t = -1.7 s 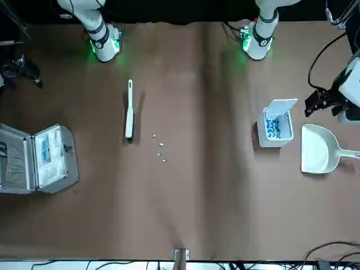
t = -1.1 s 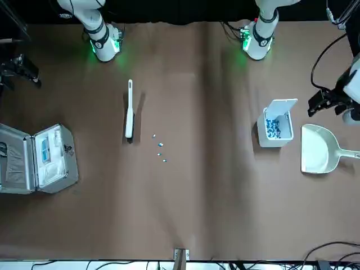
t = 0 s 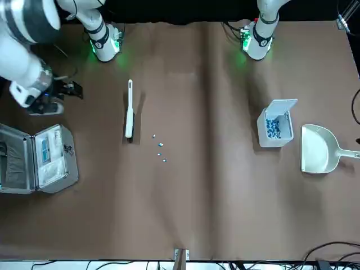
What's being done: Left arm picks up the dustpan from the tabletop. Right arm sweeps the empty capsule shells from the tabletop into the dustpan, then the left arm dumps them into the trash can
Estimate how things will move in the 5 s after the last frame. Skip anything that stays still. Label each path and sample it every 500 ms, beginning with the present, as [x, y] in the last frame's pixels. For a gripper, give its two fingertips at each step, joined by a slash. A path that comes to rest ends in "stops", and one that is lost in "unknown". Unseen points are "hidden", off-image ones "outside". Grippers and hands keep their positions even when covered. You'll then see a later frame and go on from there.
pale green dustpan: [325, 149] [325, 149] [325, 149] [325, 149] [325, 149] [325, 149] [325, 149] [325, 148] [328, 149] [335, 150] [342, 142]
left gripper: [82, 98]/[63, 99] [105, 97]/[89, 98] [127, 95]/[115, 96] [136, 97]/[125, 98] [137, 101]/[126, 102] [135, 101]/[127, 102] stops
right gripper: [358, 143]/[357, 140] [357, 150]/[356, 139] [356, 158]/[355, 138] [355, 161]/[355, 139] [352, 163]/[351, 142] [352, 162]/[351, 146] [353, 160]/[353, 149] [354, 158]/[354, 151] [357, 159]/[358, 152] outside outside

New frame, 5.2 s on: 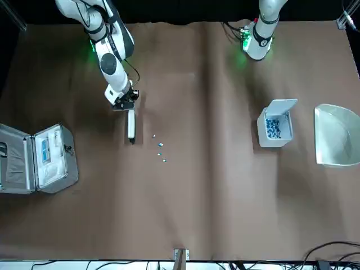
white hand brush: [131, 112] [131, 116] [131, 122] [133, 128] [135, 135] [138, 138] [142, 136] [149, 132] [156, 134] [162, 136] [167, 134]
pale green dustpan: [343, 136] [319, 129] [269, 129] [242, 136] [214, 144] [200, 148] [194, 143] [192, 146] [191, 147] stops
left gripper: [134, 101]/[129, 101] [135, 105]/[129, 104] [137, 111]/[131, 110] [138, 118]/[132, 117] [139, 125]/[134, 124] [141, 129]/[136, 128] [146, 127]/[141, 126] [154, 124]/[148, 123] [160, 126]/[154, 125] [166, 128]/[160, 126] [172, 126]/[166, 125]
right gripper: outside outside [303, 142]/[304, 134] [272, 145]/[272, 138] [241, 149]/[241, 142] [223, 152]/[223, 145] [214, 149]/[215, 143] [211, 152]/[213, 146] stops

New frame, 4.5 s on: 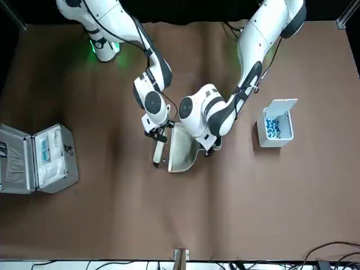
white hand brush: [162, 136] [168, 134] [174, 131] [179, 128] [182, 125] [182, 125] [180, 126] [177, 126] [173, 126] [160, 127] [143, 123]
pale green dustpan: [189, 147] [189, 147] [189, 147] [189, 147] [189, 147] [189, 147] [189, 147] [189, 147] [189, 147] [189, 148] [196, 150]
small blue capsule shell: hidden hidden hidden [182, 142] [183, 143] [184, 143] [183, 143] [183, 142] [183, 142] [184, 143] [196, 146]
larger blue capsule shell: hidden hidden hidden [182, 144] [184, 145] [184, 145] [184, 145] [184, 145] [183, 144] [184, 145] [196, 148]
small blue capsule shell: hidden hidden hidden [183, 148] [181, 154] [177, 157] [177, 157] [178, 157] [178, 157] [182, 153] [196, 161]
small blue capsule shell: [165, 160] [170, 160] [175, 159] [178, 160] [176, 162] [174, 160] [174, 160] [174, 160] [174, 161] [178, 167] [190, 176]
left gripper: [166, 128]/[161, 127] [172, 125]/[167, 124] [178, 123]/[173, 122] [184, 120]/[178, 119] [187, 117]/[181, 116] [186, 118]/[181, 117] [184, 118]/[179, 117] [182, 117]/[176, 116] [177, 116]/[172, 115] [164, 114]/[158, 113] [147, 110]/[141, 110]
right gripper: [209, 152]/[210, 146] [209, 152]/[210, 146] [209, 152]/[210, 146] [209, 152]/[210, 146] [209, 152]/[210, 146] [209, 152]/[210, 146] [209, 153]/[210, 146] [209, 153]/[210, 147] [209, 153]/[210, 147] [212, 154]/[212, 147] [224, 158]/[224, 150]

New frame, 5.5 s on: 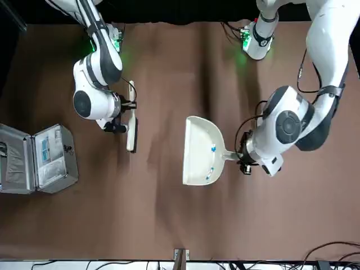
white hand brush: [132, 117] [126, 107] [123, 101] [123, 107] [124, 111] stops
pale green dustpan: [210, 151] [240, 151] [263, 146] [277, 142] [289, 140] [298, 144] [303, 150] [307, 156] [312, 149] [314, 144] [310, 142]
small blue capsule shell: [214, 147] [241, 147] [264, 146] [280, 143] [292, 142] [300, 144] [305, 151] [301, 157] [302, 141] [301, 130] [295, 130]
larger blue capsule shell: [213, 150] [241, 150] [264, 147] [280, 145] [292, 144] [300, 147] [305, 153] [308, 158] [313, 150] [313, 141] [304, 136]
small blue capsule shell: [211, 170] [239, 171] [262, 167] [277, 164] [290, 163] [300, 165] [306, 170] [310, 173] [317, 163] [317, 153] [309, 141]
small blue capsule shell: [208, 178] [236, 177] [259, 173] [274, 169] [287, 168] [297, 169] [303, 173] [310, 175] [317, 165] [319, 155] [312, 146]
left gripper: [136, 105]/[129, 105] [129, 96]/[123, 96] [126, 91]/[120, 91] [127, 95]/[121, 95] [128, 99]/[122, 98] [128, 101]/[123, 100] [128, 101]/[123, 101] [128, 101]/[123, 101] [130, 102]/[122, 101] [128, 102]/[119, 102] [115, 104]/[106, 105]
right gripper: [242, 161]/[242, 153] [271, 164]/[272, 156] [294, 164]/[295, 155] [311, 161]/[313, 153] [325, 159]/[327, 151] [335, 159]/[336, 151] [341, 163]/[343, 155] [345, 165]/[346, 157] [353, 158]/[353, 150] [355, 153]/[356, 145] [351, 152]/[352, 145]

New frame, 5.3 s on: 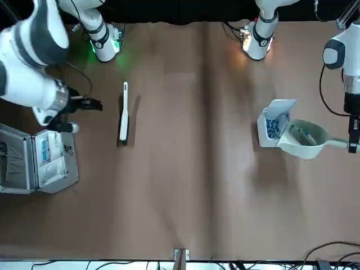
pale green dustpan: [310, 140] [310, 132] [308, 132] [309, 129] [308, 128] [313, 132] [317, 140] [322, 148] [325, 156] [325, 164] [325, 171]
left gripper: [102, 108]/[91, 107] [77, 117]/[56, 116] [63, 109]/[39, 108] [46, 104]/[19, 100] [42, 105]/[15, 101] stops
right gripper: [353, 149]/[353, 141] [353, 135]/[353, 128] [352, 133]/[352, 126] [352, 130]/[352, 122] [351, 130]/[351, 122] [356, 143]/[356, 135] outside outside outside outside outside

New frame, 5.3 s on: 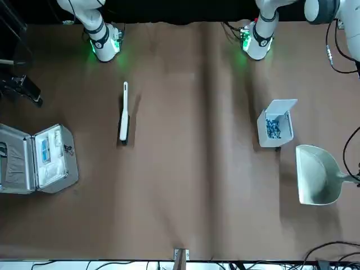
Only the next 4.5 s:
pale green dustpan: [325, 175] [327, 170] [322, 163] [323, 161] stops
left gripper: [40, 106]/[14, 101] [42, 108]/[16, 103] [43, 109]/[17, 103] [47, 109]/[22, 105] [48, 109]/[24, 106] [49, 110]/[25, 107] [49, 111]/[25, 107] [48, 112]/[25, 108] stops
right gripper: [359, 184]/[359, 176] [359, 180]/[359, 172] [352, 172]/[353, 164] [353, 168]/[353, 160] [353, 167]/[353, 157] [352, 167]/[351, 154] [359, 167]/[357, 149] [359, 162]/[358, 153] [345, 161]/[342, 157] [319, 156]/[315, 150]

